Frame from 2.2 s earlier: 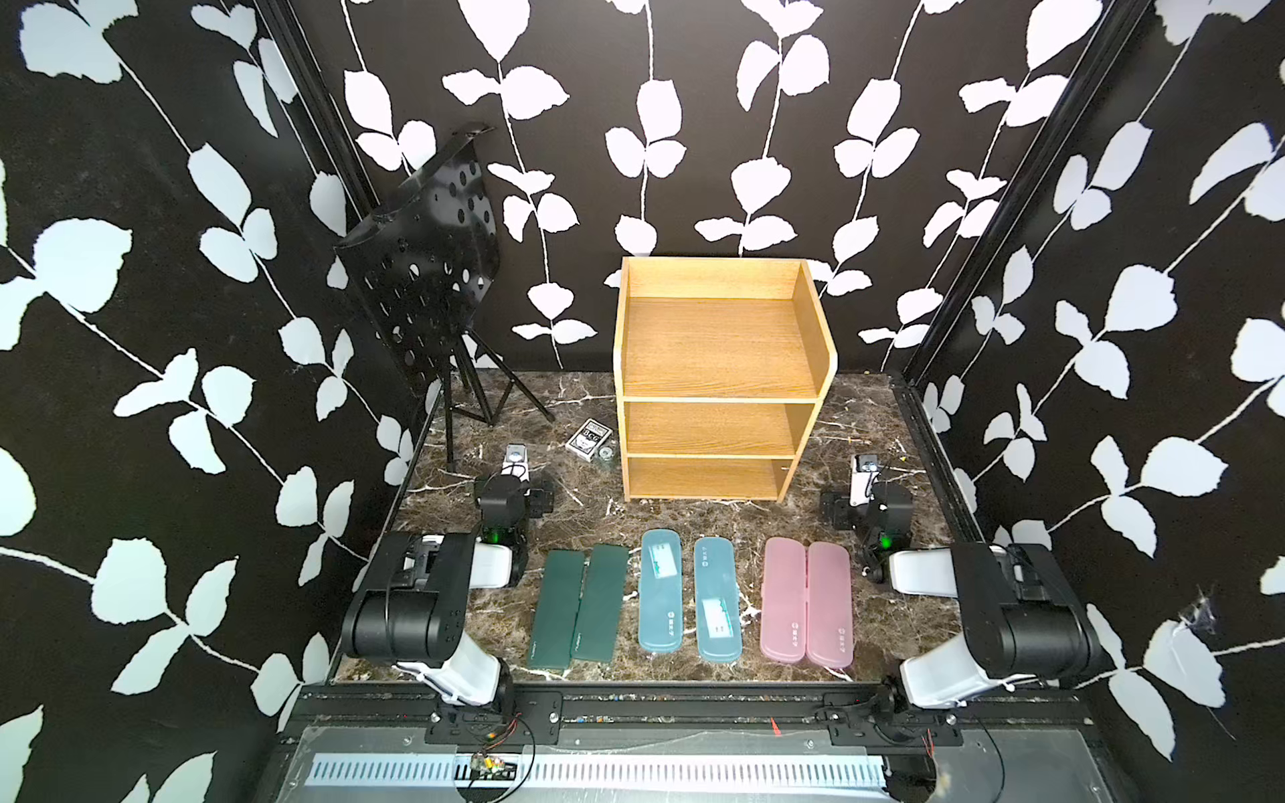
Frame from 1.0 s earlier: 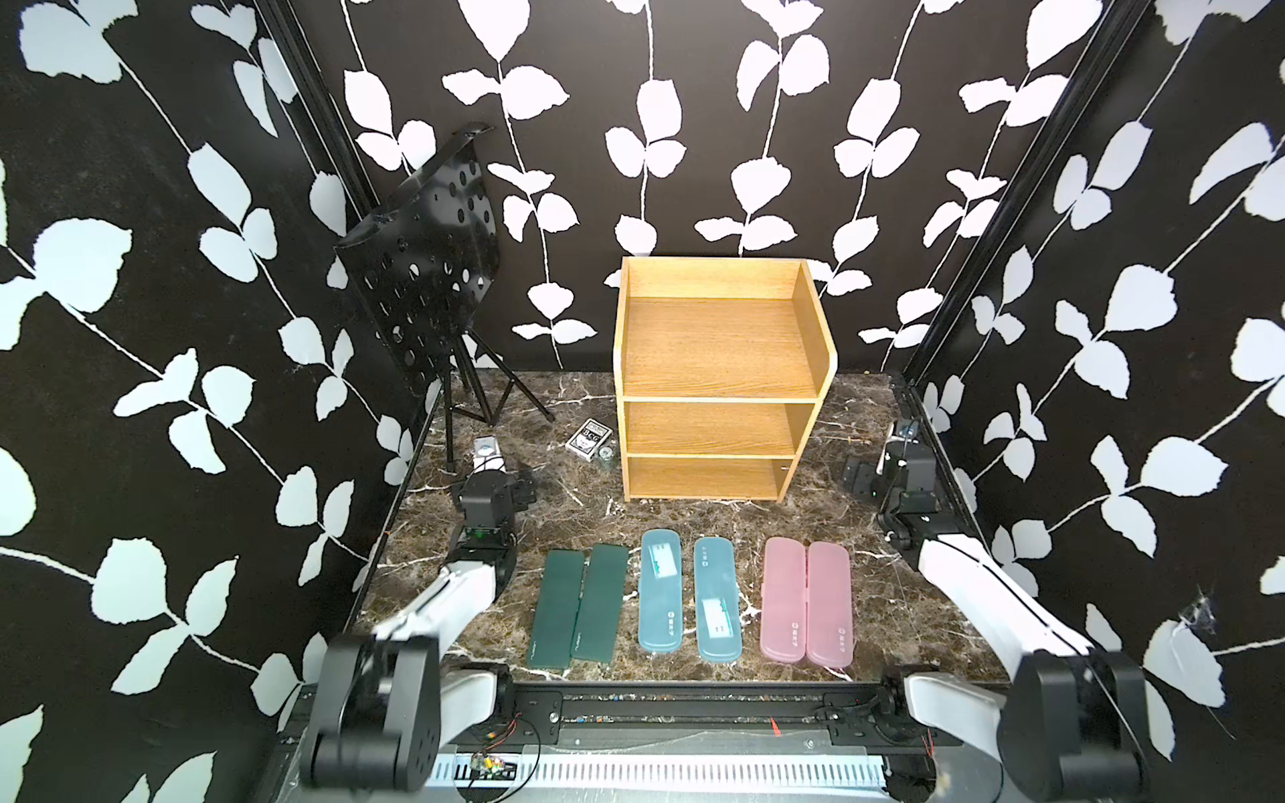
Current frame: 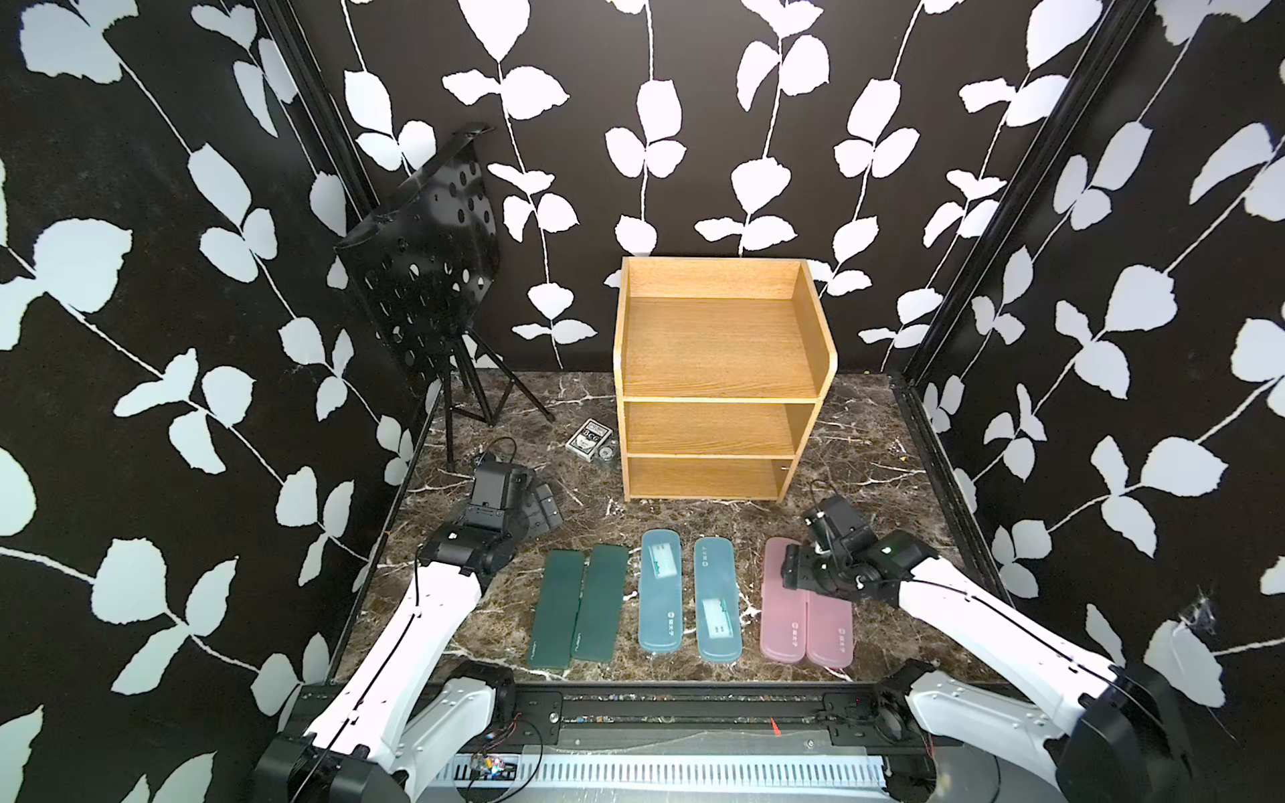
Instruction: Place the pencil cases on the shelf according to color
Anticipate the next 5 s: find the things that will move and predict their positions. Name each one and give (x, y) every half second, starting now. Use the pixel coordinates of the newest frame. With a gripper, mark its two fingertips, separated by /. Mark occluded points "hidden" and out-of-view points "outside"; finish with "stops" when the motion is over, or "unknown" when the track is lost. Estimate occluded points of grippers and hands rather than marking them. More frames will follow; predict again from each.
pink pencil case: (829, 604) (829, 604) (829, 604) (829, 604) (816, 590) (813, 586) (820, 586) (821, 586) (823, 584) (813, 570) (780, 493)
robot's left gripper: (502, 524)/(550, 501) (506, 527)/(555, 506) (509, 530)/(557, 509) (519, 531)/(567, 512) (520, 531)/(568, 511) (522, 532)/(570, 512) (535, 536)/(583, 519) (533, 538)/(581, 520) (534, 536)/(582, 518) (530, 520)/(580, 501) (529, 503)/(581, 487)
robot's right gripper: (783, 570)/(822, 580) (753, 576)/(793, 585) (775, 552)/(822, 561) (804, 577)/(856, 595) (793, 568)/(834, 577) (795, 560)/(847, 570) (796, 596)/(848, 607) (799, 604)/(851, 614) (795, 605)/(836, 612) (798, 585)/(837, 591) (762, 552)/(795, 543)

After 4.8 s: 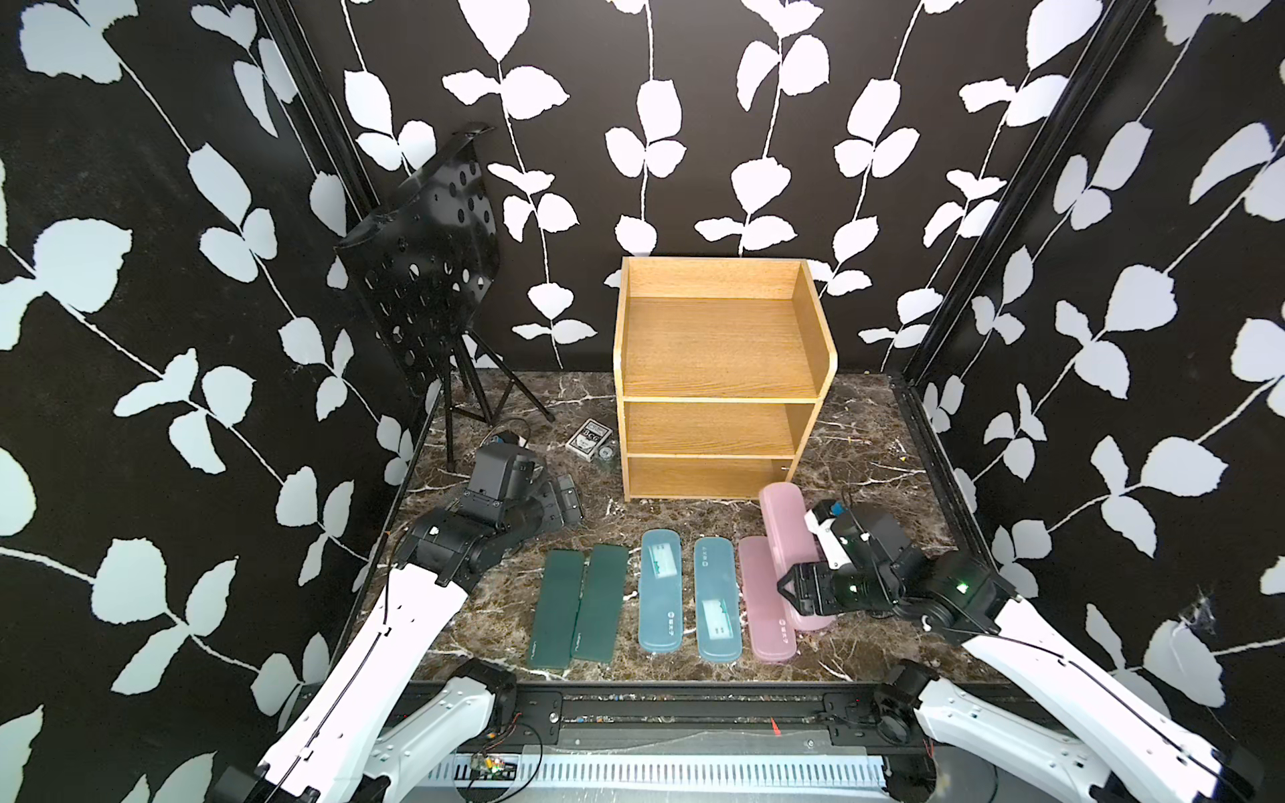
pink pencil case: (797, 556) (760, 421) (763, 350) stops
pink pencil case: (767, 598) (767, 598) (767, 598) (767, 598) (767, 598) (767, 598) (765, 598) (763, 597) (776, 596) (742, 549) (712, 445)
robot's left gripper: (528, 509)/(580, 492) (529, 493)/(581, 478) (537, 492)/(588, 479) (538, 506)/(589, 492) (541, 528)/(591, 513) (543, 543)/(591, 526) (558, 539)/(603, 522) (556, 540)/(602, 523) (550, 523)/(598, 506) (542, 501)/(592, 484) (545, 491)/(596, 477)
robot's right gripper: (780, 586)/(816, 583) (740, 467)/(777, 458) (745, 369)/(787, 369) (739, 354)/(788, 357) (788, 380)/(840, 385) (755, 575)/(805, 575) (743, 613)/(795, 612) (744, 619)/(792, 619) (759, 618)/(799, 617) (723, 578)/(759, 568) (699, 466)/(740, 455)

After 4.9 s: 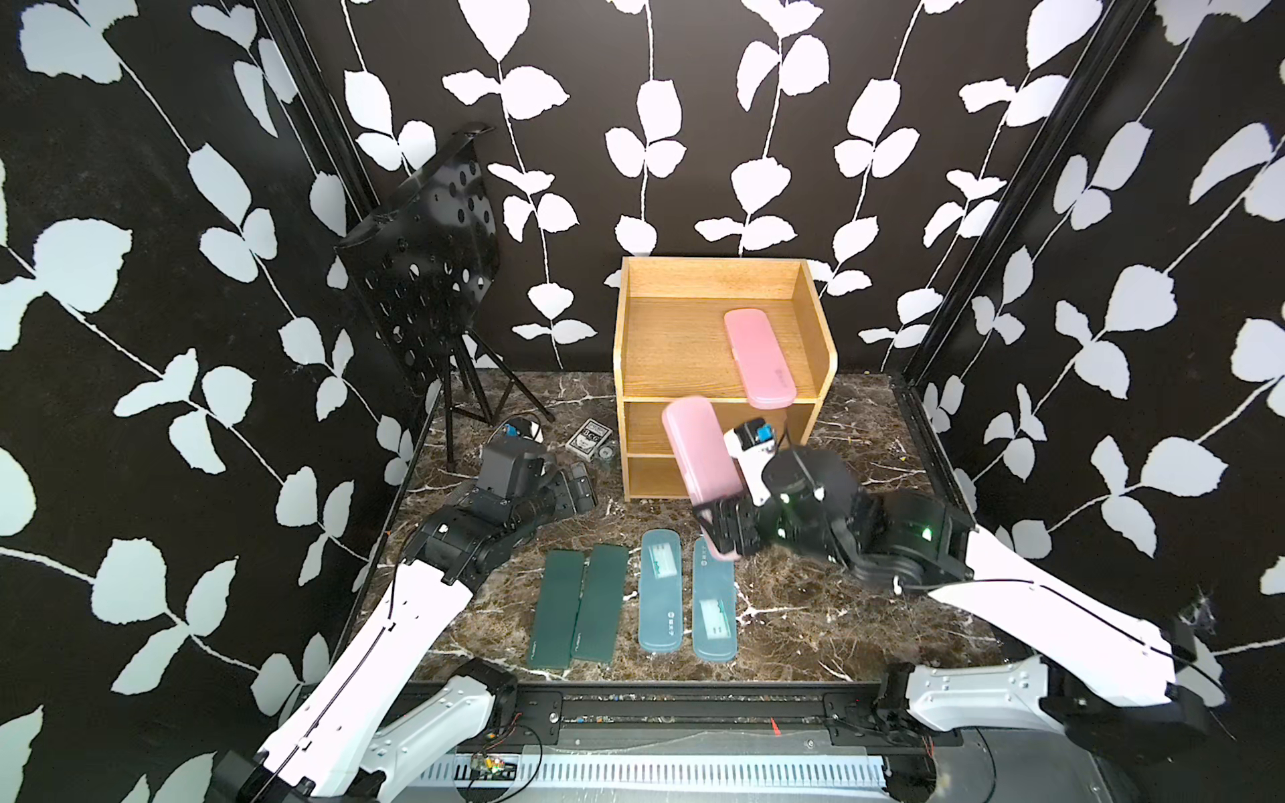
pink pencil case: (709, 478) (717, 367) (703, 336) (696, 347) stops
robot's left gripper: (544, 490)/(594, 475) (546, 490)/(597, 478) (558, 498)/(607, 485) (558, 500)/(606, 488) (554, 514)/(603, 500) (547, 537)/(596, 522) (547, 551)/(595, 534) (547, 557)/(595, 540) (546, 558)/(594, 541) (545, 559)/(593, 541) (547, 542)/(596, 525)
robot's right gripper: (695, 510)/(734, 495) (696, 395)/(738, 391) (683, 360)/(724, 360) (667, 347)/(714, 352) (707, 331)/(757, 337) (710, 503)/(761, 497) (689, 585)/(739, 578) (704, 603)/(754, 595) (715, 622)/(765, 610) (705, 633)/(753, 622) (727, 636)/(764, 628)

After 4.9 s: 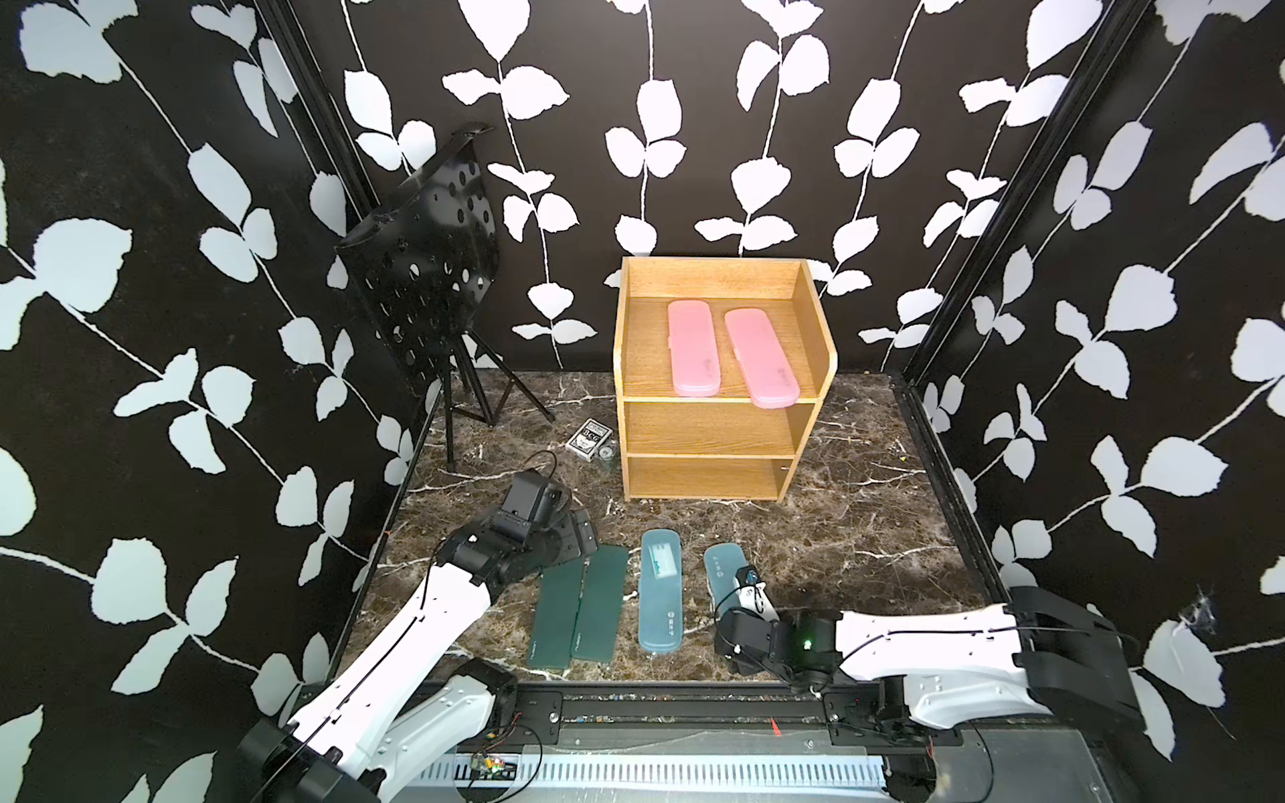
light blue pencil case: (735, 604) (743, 568) (761, 512) (744, 474) (731, 445) (731, 444) (731, 444) (730, 440) (728, 427) stops
robot's left gripper: (547, 549)/(595, 531) (539, 542)/(588, 524) (543, 539)/(592, 522) (566, 530)/(612, 514) (576, 529)/(621, 515) (574, 525)/(619, 511) (567, 520)/(614, 508) (558, 529)/(606, 517) (555, 532)/(603, 520) (557, 543)/(605, 530) (560, 547)/(607, 535)
robot's right gripper: (727, 637)/(764, 629) (731, 609)/(769, 598) (743, 547)/(784, 543) (716, 482)/(753, 478) (708, 475)/(754, 472) (716, 472)/(766, 473) (726, 505)/(766, 504) (719, 522)/(733, 522) (711, 475)/(724, 478) (722, 512)/(736, 515) (721, 488)/(729, 490)

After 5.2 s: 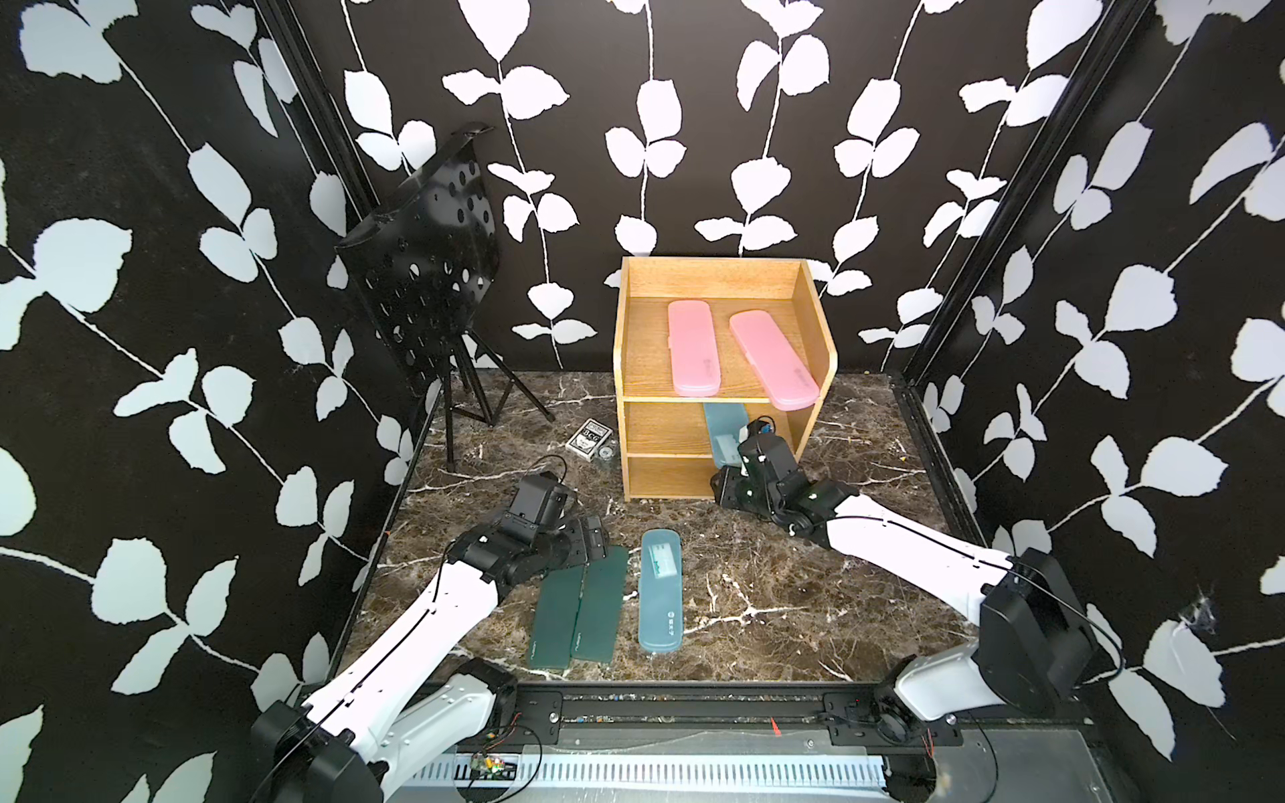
light blue pencil case: (661, 590) (661, 590) (661, 590) (675, 588) (683, 586) (683, 586) (687, 579) (695, 540) (681, 481) (660, 435) (659, 434)
robot's right gripper: (711, 482)/(726, 486) (670, 571)/(716, 572) (639, 603)/(688, 595) (662, 606)/(711, 598) (676, 624)/(724, 610) (674, 633)/(720, 616) (683, 628)/(719, 615) (691, 596)/(729, 583) (669, 519)/(708, 513) (640, 471)/(683, 471) (645, 465)/(694, 467)

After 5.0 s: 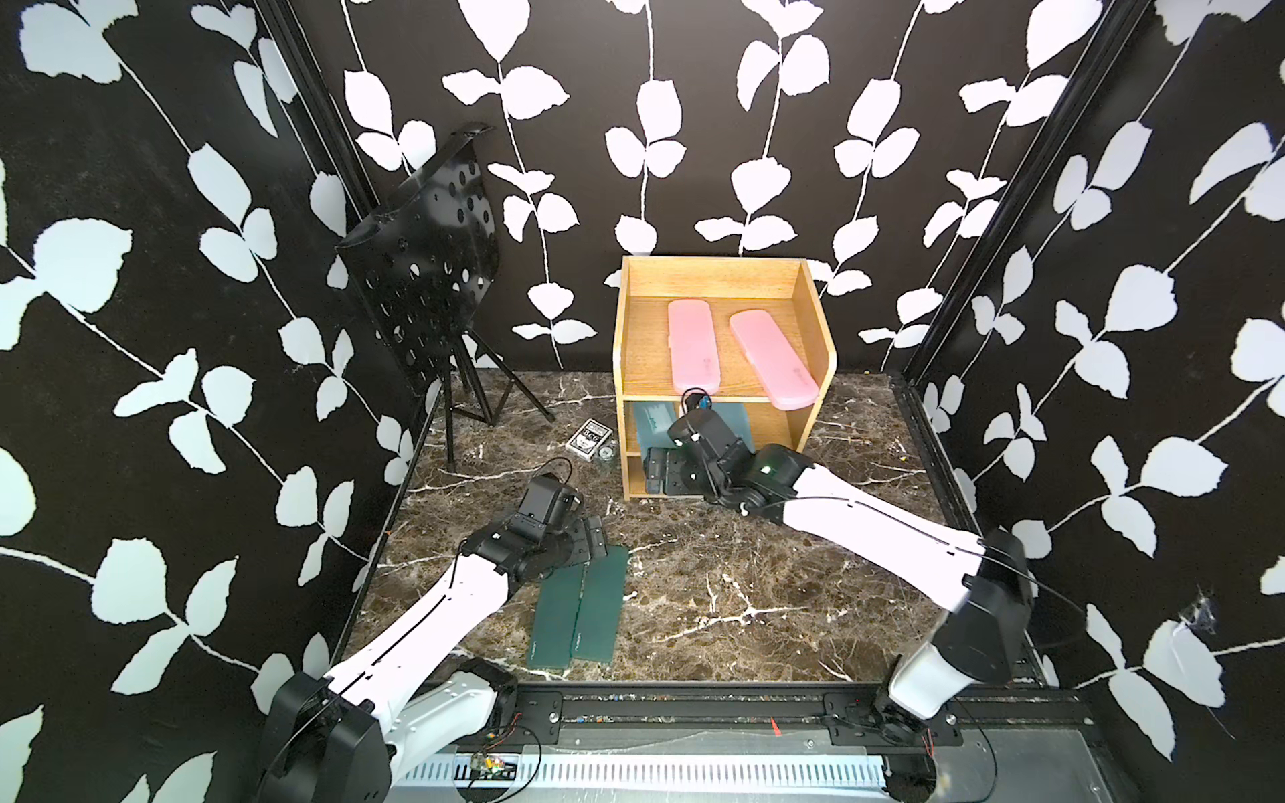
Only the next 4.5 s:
light blue pencil case: (659, 434) (658, 432) (656, 420) (655, 406) stops
dark green pencil case: (600, 602) (600, 602) (600, 602) (600, 602) (600, 602) (601, 602) (611, 601) (650, 596) (675, 602) (691, 606)
robot's left gripper: (558, 549)/(605, 536) (555, 549)/(603, 537) (553, 553)/(601, 539) (539, 563)/(588, 549) (531, 565)/(581, 548) (516, 579)/(563, 555) (517, 579)/(564, 555) (519, 583)/(565, 558) stops
robot's right gripper: (645, 465)/(694, 467) (661, 501)/(685, 501) (646, 478)/(661, 478) (637, 482)/(668, 483) (631, 564)/(682, 559) (591, 594)/(642, 584) (605, 590)/(655, 581) (630, 582)/(679, 577) (625, 584)/(675, 578) (689, 590)/(740, 585)

